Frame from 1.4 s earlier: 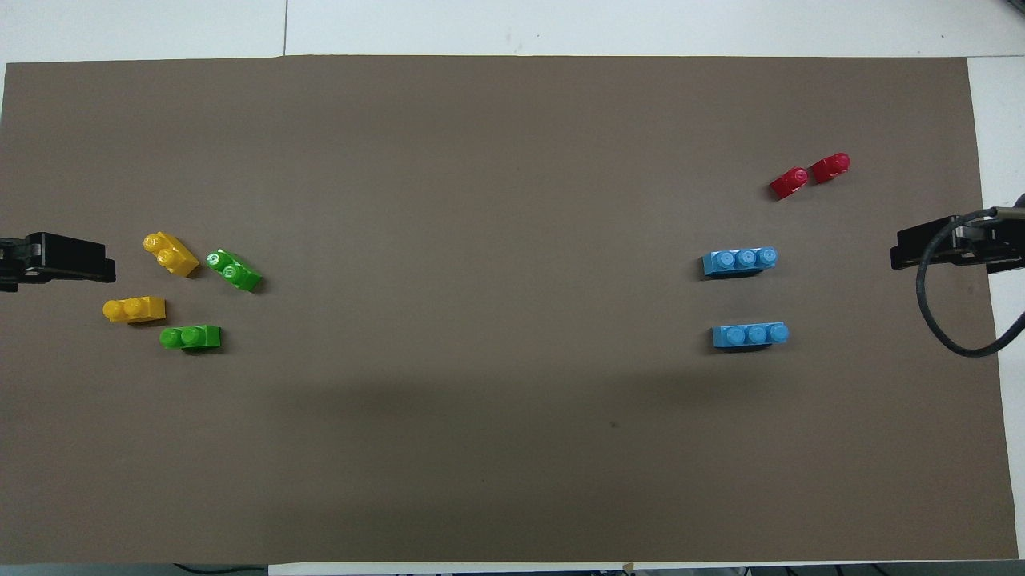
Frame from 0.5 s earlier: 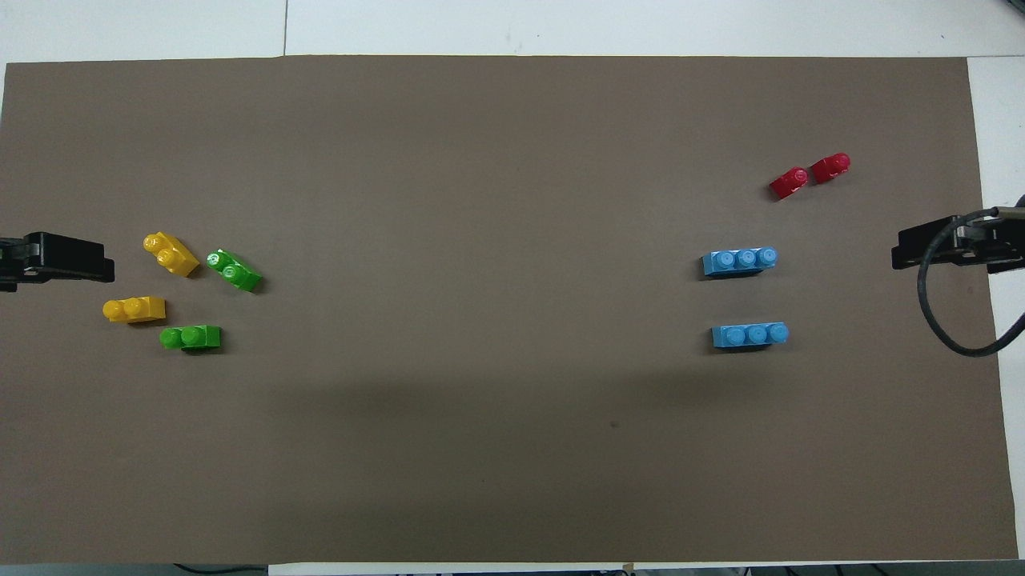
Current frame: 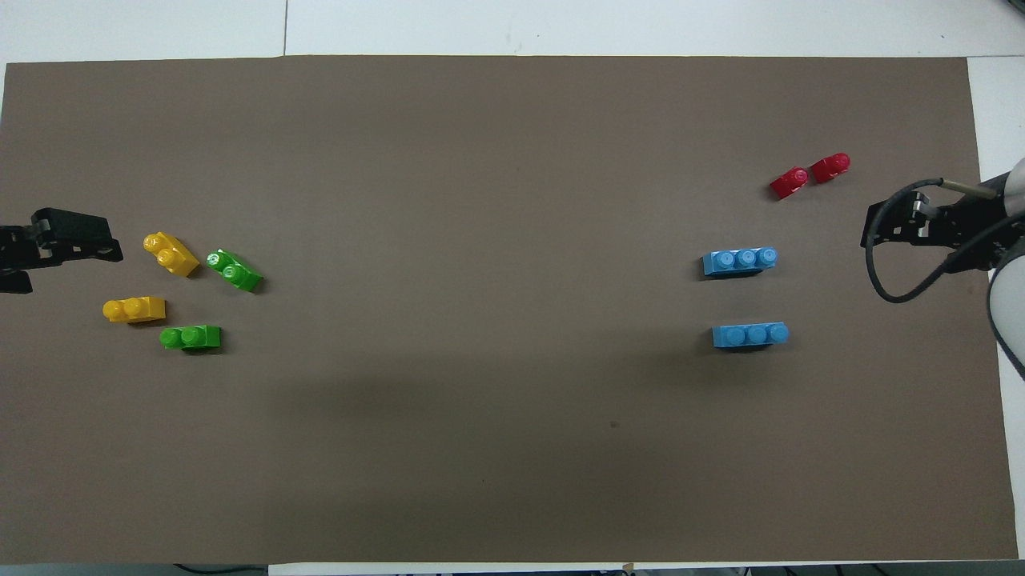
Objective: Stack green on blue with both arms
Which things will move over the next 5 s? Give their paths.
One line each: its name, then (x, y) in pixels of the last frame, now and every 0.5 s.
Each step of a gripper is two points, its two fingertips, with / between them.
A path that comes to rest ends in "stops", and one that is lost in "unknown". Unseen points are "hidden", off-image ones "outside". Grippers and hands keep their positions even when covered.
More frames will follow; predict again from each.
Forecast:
green toy brick: (234, 270) (234, 270) (234, 270) (234, 270) (234, 270) (234, 270) (234, 269) (234, 267) (233, 262) (225, 245) (242, 233)
long blue toy brick: (740, 261) (740, 261) (740, 261) (740, 261) (740, 261) (740, 261) (740, 260) (739, 260) (738, 257) (651, 256) (562, 263)
robot's left gripper: (112, 249)/(28, 281) (138, 238)/(78, 293) (178, 241)/(138, 300) (215, 233)/(187, 287) (218, 233)/(194, 287) (228, 232)/(207, 283) (229, 233)/(207, 284) (229, 251)/(220, 270) (225, 240)/(216, 259) (209, 222)/(200, 243) (237, 216)/(234, 241)
robot's right gripper: (945, 263)/(867, 238) (862, 269)/(816, 213) (828, 259)/(807, 195) (809, 264)/(795, 205) (793, 275)/(778, 220) (777, 270)/(763, 216) (764, 274)/(752, 222) (750, 272)/(743, 239) (746, 262)/(741, 242) (672, 256)/(668, 233) (544, 281)/(543, 257)

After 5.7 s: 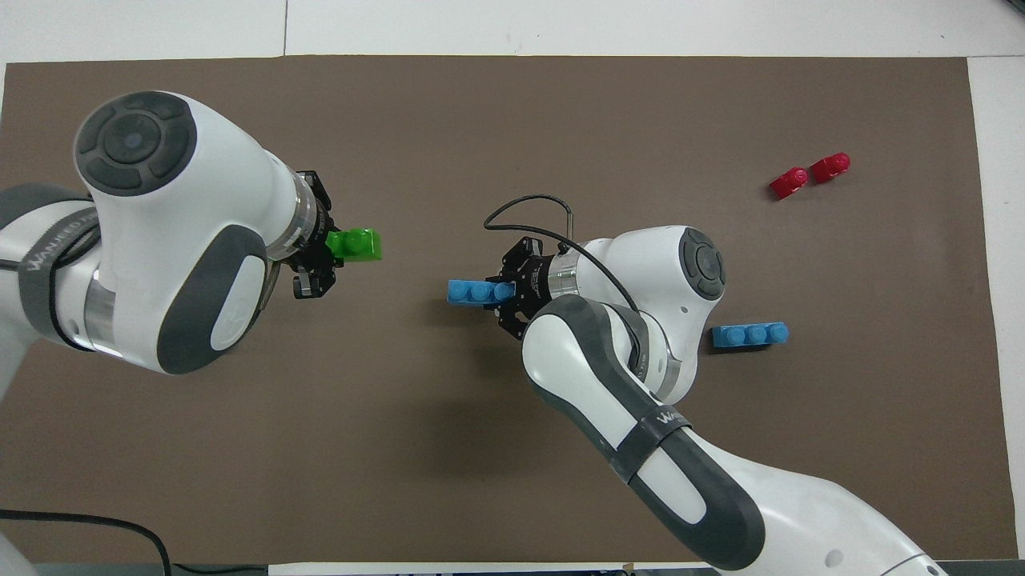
green toy brick: (351, 245) (402, 269) (438, 290) (452, 302) (458, 304) (461, 300) (465, 294) stops
robot's left gripper: (334, 235)/(336, 261) (399, 264)/(400, 288) (423, 281)/(426, 304) (437, 294)/(439, 317) (440, 292)/(442, 314) (443, 288)/(444, 310) (449, 281)/(450, 303) (450, 280)/(451, 303) (445, 258)/(448, 316) (436, 253)/(439, 312) (407, 241)/(406, 304)
robot's right gripper: (490, 305)/(491, 283) (487, 312)/(486, 291) (486, 311)/(486, 290) (487, 310)/(487, 289) (488, 309)/(488, 289) (487, 306)/(488, 286) (487, 306)/(488, 286) (487, 306)/(488, 285) (487, 306)/(488, 285) (489, 320)/(491, 274) (511, 297)/(513, 244)

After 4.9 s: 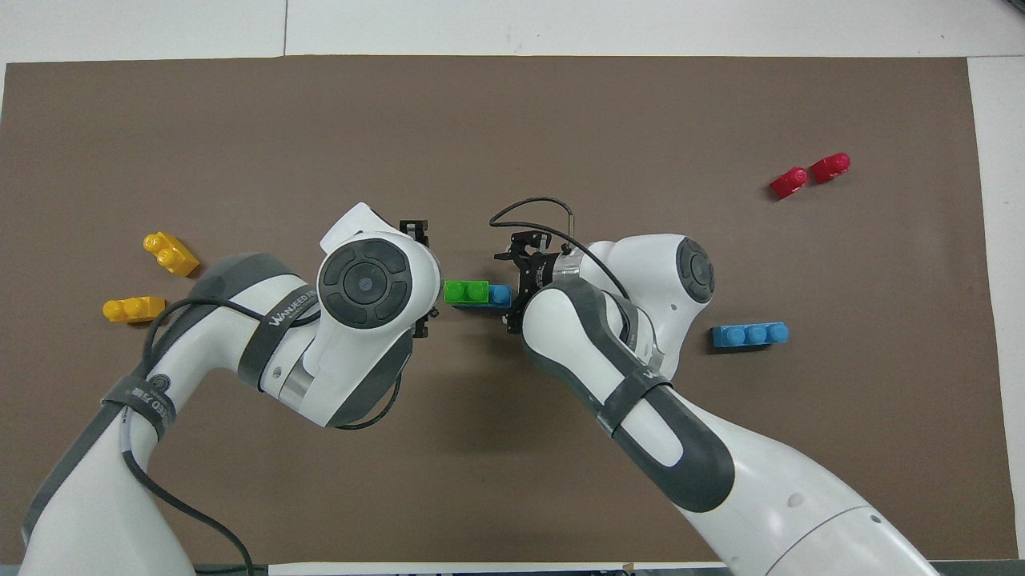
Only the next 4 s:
robot's left gripper: (420, 245)/(421, 306) (381, 234)/(367, 300) (264, 219)/(222, 282) (139, 235)/(67, 286) (77, 256)/outside (83, 254)/outside (64, 259)/outside (82, 268)/outside (86, 256)/outside
robot's right gripper: (497, 311)/(499, 259) (594, 264)/(586, 199) (708, 226)/(691, 155) (763, 226)/(739, 151) (817, 225)/(777, 156) (876, 219)/(816, 168) (916, 213)/(843, 183) (957, 222)/(873, 213) (979, 238)/(891, 232)

